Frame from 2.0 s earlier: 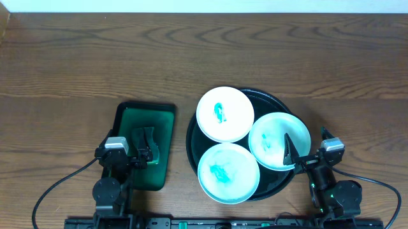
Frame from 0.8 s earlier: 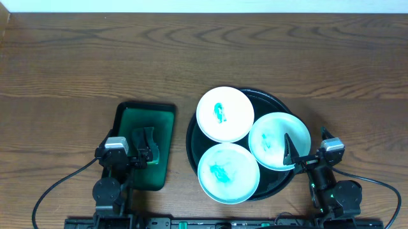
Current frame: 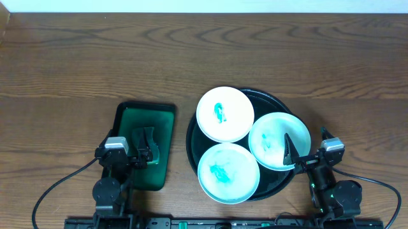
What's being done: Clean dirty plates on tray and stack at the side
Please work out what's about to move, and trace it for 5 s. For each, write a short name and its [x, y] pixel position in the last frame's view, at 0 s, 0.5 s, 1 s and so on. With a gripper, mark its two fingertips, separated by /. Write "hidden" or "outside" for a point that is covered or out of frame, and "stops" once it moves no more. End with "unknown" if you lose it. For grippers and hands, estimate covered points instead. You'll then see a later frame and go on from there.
robot's left gripper: [113, 131]/[142, 129] [120, 133]/[146, 130] [119, 111]/[146, 107] [121, 119]/[149, 114] [122, 128]/[150, 122] [122, 128]/[150, 122] [122, 126]/[150, 119] [122, 126]/[150, 119] [122, 126]/[150, 119] [120, 122]/[152, 115] [118, 112]/[144, 106]
robot's right gripper: [286, 134]/[319, 128] [286, 134]/[319, 128] [286, 134]/[319, 128] [286, 134]/[319, 128] [286, 134]/[319, 128] [283, 135]/[315, 127] [283, 134]/[317, 124] [275, 126]/[305, 125] [272, 116]/[302, 115] [271, 111]/[300, 109] [269, 116]/[298, 115]

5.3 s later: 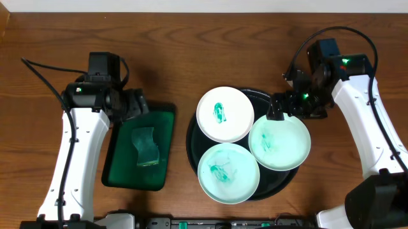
robot's left gripper: [112, 115]/[141, 106] [118, 142]/[143, 132] [136, 144]/[154, 136] [147, 142]/[148, 142] [139, 148]/[156, 141] [138, 145]/[154, 139] [139, 141]/[154, 137] [141, 143]/[154, 139] [142, 143]/[154, 139] [148, 142]/[149, 142] [152, 141]/[153, 141]

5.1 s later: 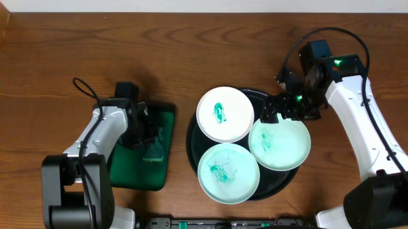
green sponge: [152, 144] [144, 133] [149, 142] [147, 136] [135, 118] [127, 102] stops
robot's left gripper: [152, 141]/[153, 141] [142, 130]/[143, 130] [148, 140]/[149, 140] [146, 133]/[147, 132] [130, 114]/[131, 113] [122, 100]/[124, 100] [122, 101]/[124, 100] [123, 102]/[124, 102] stops
robot's right gripper: [262, 120]/[290, 118] [262, 120]/[290, 118] [262, 121]/[290, 119] [262, 122]/[291, 120] [261, 117]/[289, 115] [261, 117]/[289, 113] [258, 101]/[283, 96] [237, 113]/[255, 109] [236, 106]/[251, 104] [238, 109]/[253, 107] [245, 111]/[247, 110]

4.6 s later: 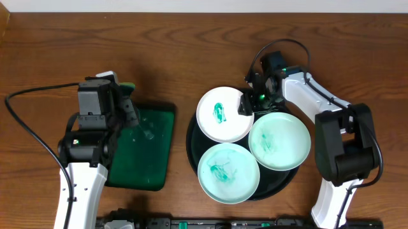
green sponge: [127, 103] [128, 105] [128, 106] [135, 108] [169, 116] [210, 116] [225, 117] [217, 117] [205, 118] [212, 117] [223, 116]
robot's left gripper: [123, 103]/[124, 102] [123, 104]/[124, 104] [123, 105]/[124, 105] [124, 107]/[126, 106] [177, 115]/[178, 114] [222, 112]/[223, 112] [224, 115]/[225, 115] [207, 118]/[208, 118] [196, 118]/[197, 117] [215, 114]/[216, 114] [227, 112]/[228, 111]
robot's right gripper: [239, 112]/[253, 110] [246, 111]/[246, 111] [245, 111]/[245, 111] [245, 111]/[245, 111] [245, 111]/[245, 111] [245, 112]/[245, 112] [245, 113]/[245, 113] stops

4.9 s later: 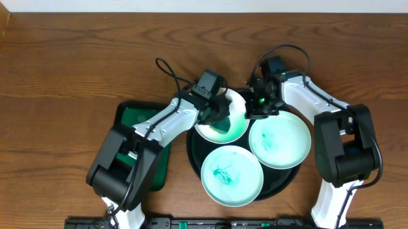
green sponge: [221, 116] [232, 113] [223, 111] [214, 110] [198, 114] [185, 115] [171, 116] [152, 125] [142, 129] stops
white plate: [221, 116] [222, 115] [220, 117] [218, 119] [216, 120] [217, 119] [217, 118] [224, 111] [231, 106] [233, 104] [228, 99]
robot's left gripper: [224, 113]/[225, 113] [235, 110]/[236, 109] [229, 105]/[230, 104] [208, 108]/[209, 107] [191, 111]/[192, 110] [187, 105]/[188, 105] [165, 110]/[166, 110] [139, 121]/[141, 121] [136, 123]/[137, 123] stops
robot's right gripper: [246, 116]/[246, 116] [246, 116]/[246, 116] [246, 116]/[246, 116] [244, 116]/[244, 116] [242, 117]/[242, 117] [243, 117]/[243, 117] [243, 117]/[243, 117] [250, 109]/[250, 109] [259, 99]/[259, 99] [268, 96]/[268, 96] [257, 100]/[257, 100]

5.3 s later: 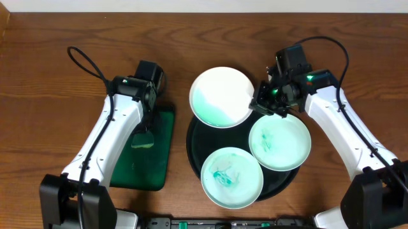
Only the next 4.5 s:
white plate: [222, 97] [220, 101] [233, 109] [250, 106] [248, 94] [244, 98] [244, 104] [246, 108] stops
robot's right gripper: [249, 106]/[249, 106] [239, 102]/[239, 102] [262, 128]/[262, 128] [281, 108]/[281, 108] [276, 93]/[276, 93] [273, 92]/[273, 92] [266, 92]/[266, 92] [263, 92]/[263, 92] stops

